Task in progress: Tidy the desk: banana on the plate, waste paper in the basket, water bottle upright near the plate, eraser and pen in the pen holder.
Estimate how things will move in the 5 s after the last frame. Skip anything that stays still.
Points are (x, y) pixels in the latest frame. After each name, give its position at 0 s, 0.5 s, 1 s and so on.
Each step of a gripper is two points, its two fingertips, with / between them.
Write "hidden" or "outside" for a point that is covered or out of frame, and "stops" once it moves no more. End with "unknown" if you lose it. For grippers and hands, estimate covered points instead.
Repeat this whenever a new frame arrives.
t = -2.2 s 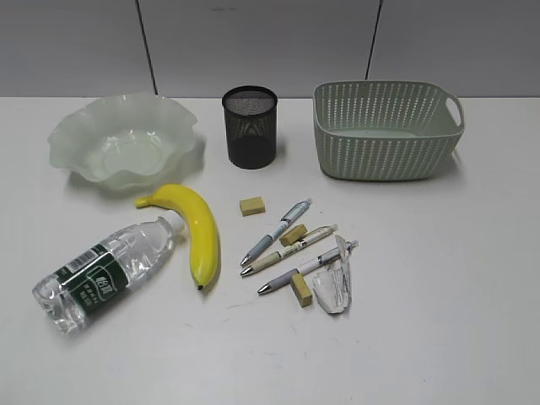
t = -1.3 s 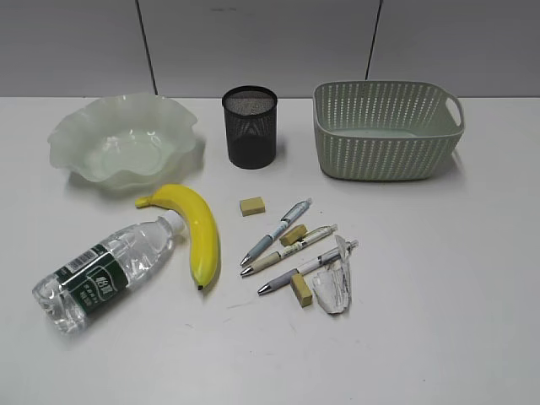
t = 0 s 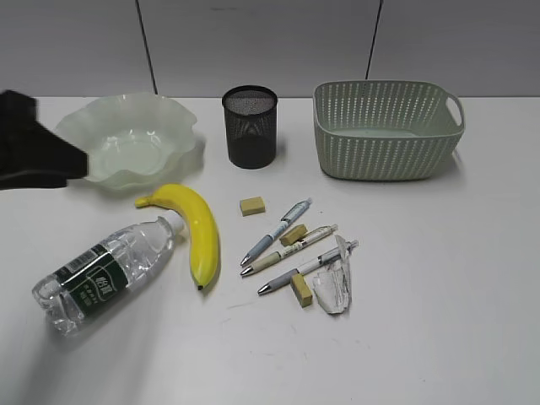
yellow banana: (192, 226) (192, 226) (192, 226) (194, 224) (204, 141) (153, 89) (110, 80) (121, 119) (121, 133) stops
robot's left gripper: (59, 174)/(77, 166) (171, 204)/(197, 198) (180, 235)/(223, 232) (191, 261)/(218, 259) (208, 196)/(234, 194) (151, 82)/(179, 80) (110, 114)/(133, 111) (111, 114)/(149, 106) (64, 37)/(104, 36) outside outside

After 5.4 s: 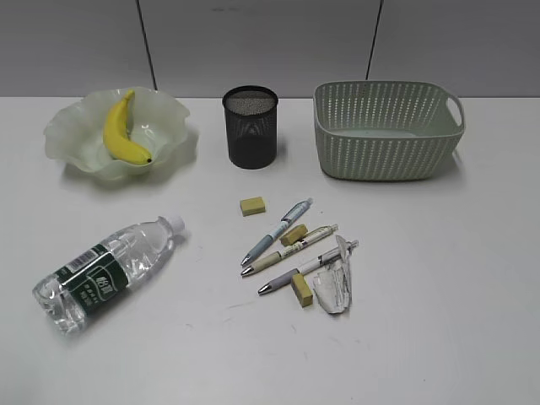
crumpled waste paper: (334, 283) (334, 283) (334, 283) (334, 283) (334, 283) (346, 276) (365, 209) (382, 87) (355, 122) (365, 139) (365, 140)
robot's right gripper: outside outside (479, 258)/(502, 246) (351, 267)/(394, 254) (327, 291)/(368, 278) (342, 290)/(347, 288) (385, 199)/(389, 197) (386, 98)/(390, 96) (347, 117)/(367, 110) (397, 110)/(441, 97) (530, 196)/outside

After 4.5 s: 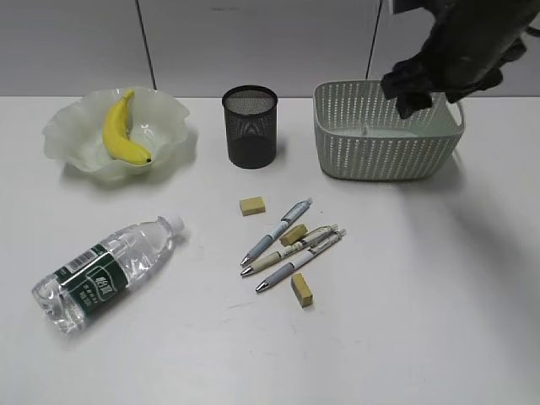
water bottle with green label: (107, 273) (107, 273) (107, 273) (107, 273) (107, 273) (107, 273) (101, 273) (108, 228) (74, 184) (93, 190) (112, 196)
robot's left gripper: outside outside outside outside (90, 195)/(121, 208) (120, 220)/(152, 243) (120, 249)/(146, 268) (124, 207)/(155, 222) (71, 153)/(112, 165) (60, 142)/(103, 149) (106, 159)/(143, 164)
robot's right gripper: (401, 110)/(445, 98) (538, 205)/outside outside outside stops

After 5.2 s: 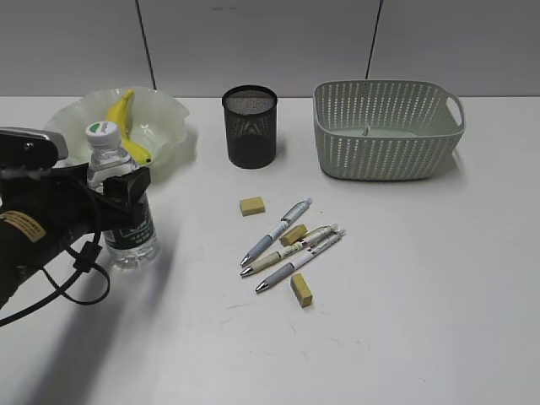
robot's left gripper: (109, 171)/(145, 176) (103, 160)/(145, 165) (61, 82)/(110, 87) outside/(38, 142) outside outside outside outside stops
robot's right gripper: outside outside outside outside outside outside outside outside (362, 145)/(409, 152) (304, 176)/(346, 179) (293, 203)/(325, 214)

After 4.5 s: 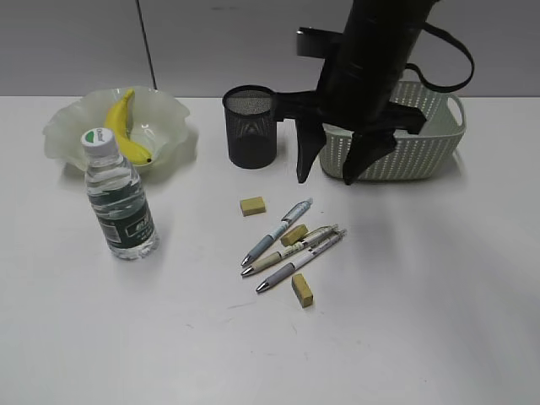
robot's right gripper: (303, 177)/(345, 180) (293, 204)/(325, 215) (295, 244)/(317, 253) (304, 259)/(326, 267) (290, 251)/(311, 260) (292, 244)/(312, 253) (293, 246)/(313, 254) (293, 242)/(314, 249) (295, 232)/(316, 239) (304, 256)/(326, 264) (304, 256)/(324, 267)

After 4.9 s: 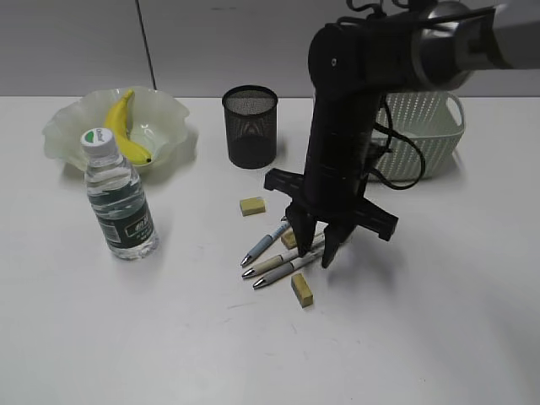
grey and white pen: (301, 261) (301, 261) (301, 261) (301, 261) (301, 261) (306, 255) (317, 204) (277, 61) (249, 49) (247, 69) (249, 102)
robot's right gripper: (304, 253)/(324, 264) (298, 246)/(317, 257) (302, 250)/(321, 261) (301, 258)/(319, 269) (295, 253)/(313, 264) (303, 257)/(313, 263) (323, 215)/(331, 219) (273, 14)/(281, 17) (246, 39)/(254, 37) (239, 62)/(246, 60) (235, 71)/(263, 62)

